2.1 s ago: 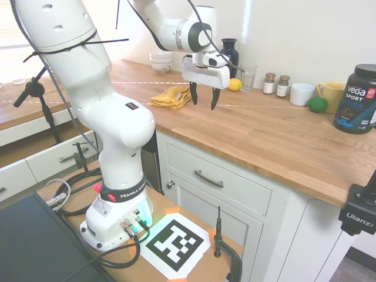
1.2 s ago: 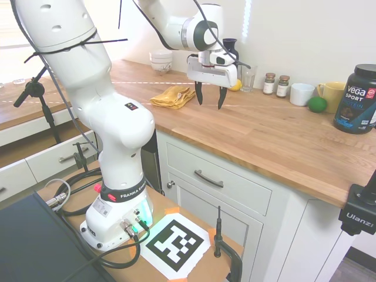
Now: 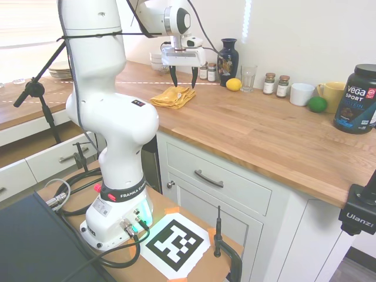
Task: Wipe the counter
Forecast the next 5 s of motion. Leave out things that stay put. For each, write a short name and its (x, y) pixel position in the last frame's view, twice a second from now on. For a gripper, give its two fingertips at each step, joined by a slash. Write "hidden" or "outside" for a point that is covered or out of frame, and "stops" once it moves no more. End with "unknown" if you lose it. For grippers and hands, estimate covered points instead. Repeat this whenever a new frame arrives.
yellow folded cloth: (173, 97) (173, 97) (173, 97) (174, 97) (175, 98) (179, 98) (182, 98) (183, 98) (196, 100) (220, 107) (245, 116)
gripper: (193, 85)/(178, 84) (189, 84)/(174, 83) (185, 87)/(171, 86) (187, 94)/(173, 93) (189, 94)/(175, 93) (189, 94)/(178, 93) (186, 93)/(183, 93) (185, 93)/(185, 93) (199, 96)/(198, 96) (223, 102)/(223, 102) (248, 109)/(248, 109)

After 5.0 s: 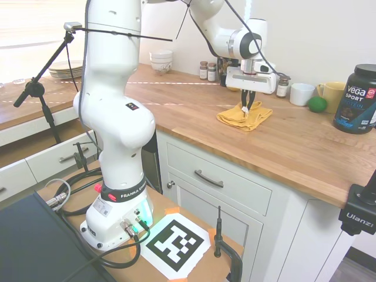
yellow folded cloth: (245, 116) (263, 124) (284, 133) (290, 135) (269, 125) (239, 114) (210, 106) (191, 99) (182, 96) stops
gripper: (248, 109)/(248, 109) (265, 117)/(265, 117) (286, 127)/(286, 127) (290, 127)/(289, 127) (269, 118)/(269, 118) (238, 108)/(238, 108) (209, 100)/(209, 100) (192, 93)/(192, 93) (182, 90)/(182, 90) (182, 90)/(181, 90) (185, 90)/(180, 90)

